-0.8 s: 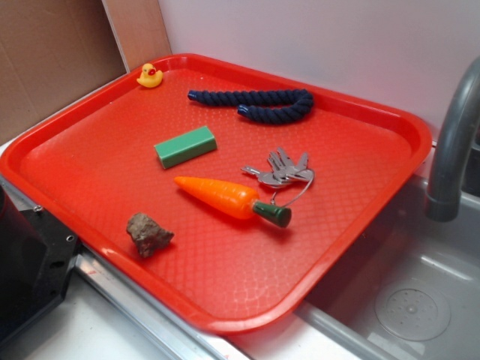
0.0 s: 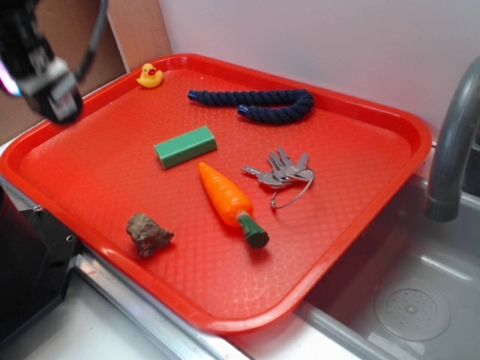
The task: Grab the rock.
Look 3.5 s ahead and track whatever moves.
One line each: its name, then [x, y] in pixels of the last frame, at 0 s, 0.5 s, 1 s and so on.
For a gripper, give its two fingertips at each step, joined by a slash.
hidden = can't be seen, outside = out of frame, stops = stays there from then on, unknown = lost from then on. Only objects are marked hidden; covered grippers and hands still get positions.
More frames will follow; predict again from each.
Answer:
brown rock: [149, 235] [149, 235] [149, 235] [149, 235] hidden [147, 237] [127, 214] [106, 165]
robot's right gripper: [29, 81]/[66, 102] [106, 180]/[144, 211] [126, 195]/[161, 230] [119, 187]/[154, 223] [126, 210]/[158, 250] [151, 232]/[181, 273] [154, 222]/[177, 249] [124, 168]/[148, 185]

